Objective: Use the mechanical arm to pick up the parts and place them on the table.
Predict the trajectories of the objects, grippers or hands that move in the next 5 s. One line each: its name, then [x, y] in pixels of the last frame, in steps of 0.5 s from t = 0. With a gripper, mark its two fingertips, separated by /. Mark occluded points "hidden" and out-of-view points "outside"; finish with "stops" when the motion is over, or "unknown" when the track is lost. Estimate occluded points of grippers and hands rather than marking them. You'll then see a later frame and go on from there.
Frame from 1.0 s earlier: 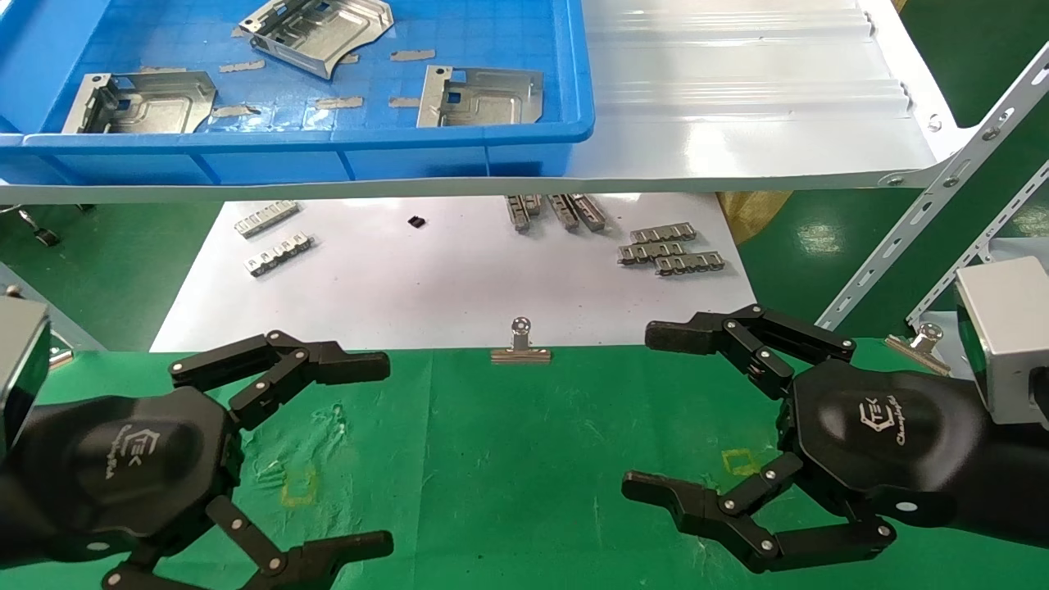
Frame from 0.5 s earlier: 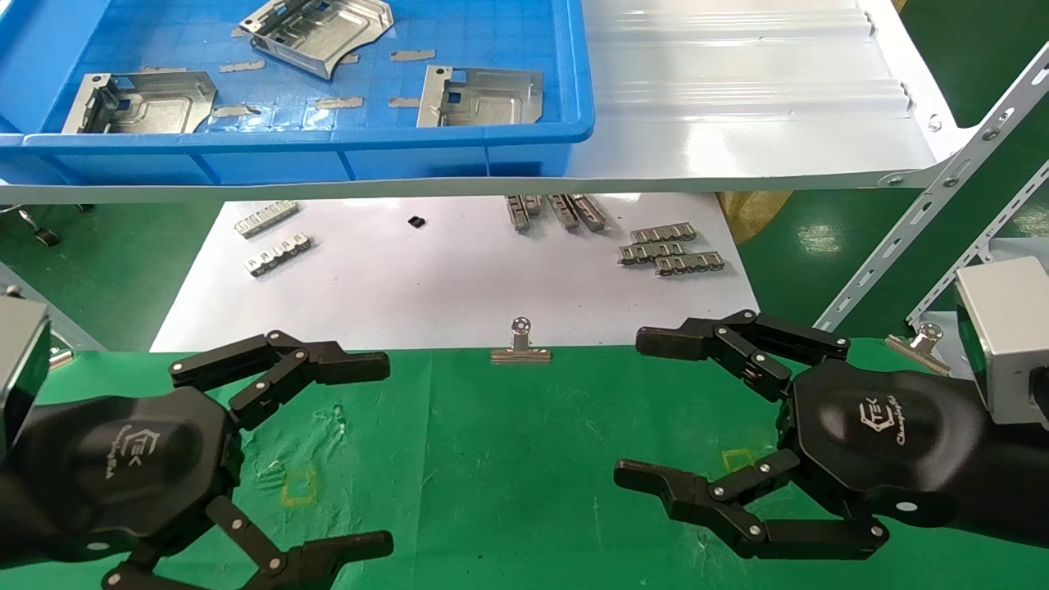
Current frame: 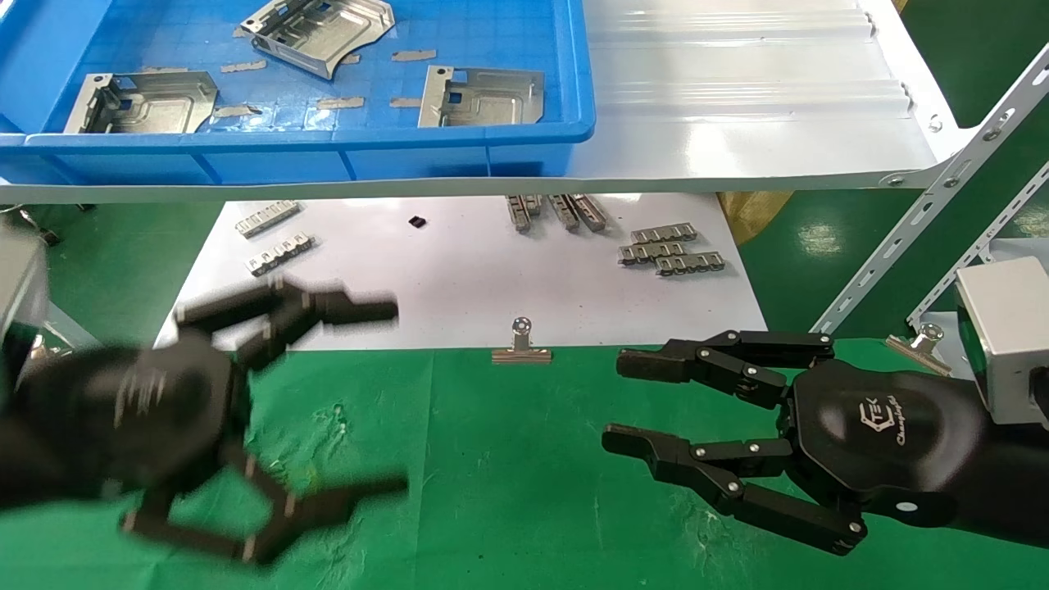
stamped silver metal bracket: [318, 28] [318, 28] [318, 28] [318, 28] [323, 19] [339, 7] [384, 120] [325, 308] [279, 501] [290, 492] [295, 493]
robot's left gripper: [385, 394]/[370, 269] [366, 11]/outside [320, 9]/outside [298, 12]/outside [290, 0]/outside outside [364, 28]/[359, 15] [294, 277]/[292, 264] [280, 438]/[280, 426] [287, 441]/[288, 427] [283, 405]/[279, 372]
robot's right gripper: [614, 441]/[624, 354] [608, 408]/[612, 379] [609, 397]/[610, 389] [608, 406]/[612, 381] [612, 436]/[622, 358] [625, 469]/[640, 337] [631, 480]/[646, 331] stops

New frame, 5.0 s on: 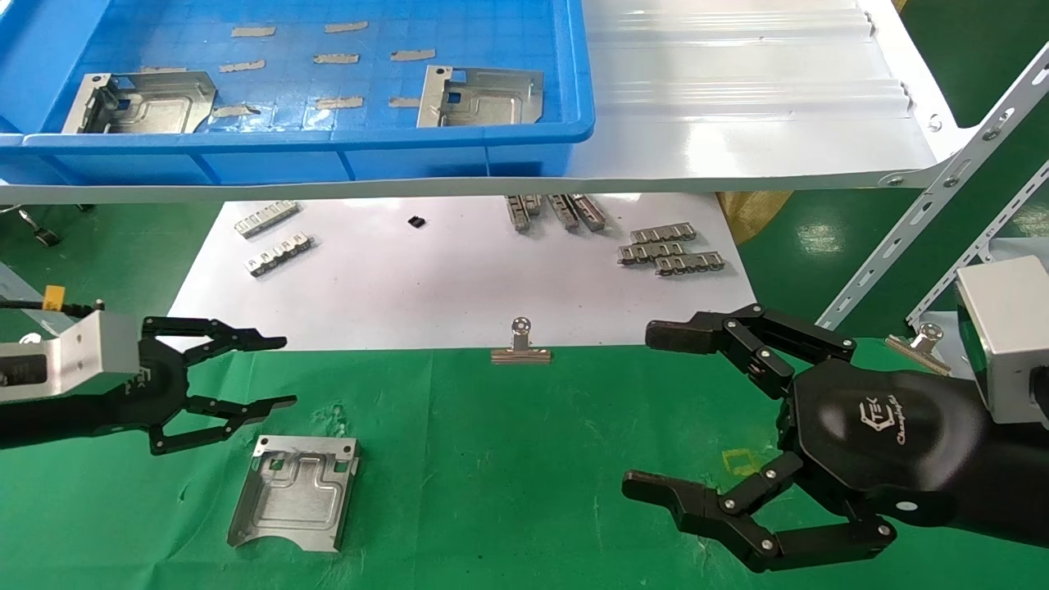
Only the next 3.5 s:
robot's left gripper: [283, 405]/[279, 372] [288, 412]/[278, 348] [318, 417]/[304, 334] [344, 428]/[330, 333] [362, 466]/[352, 350] [371, 540]/[370, 390] stops

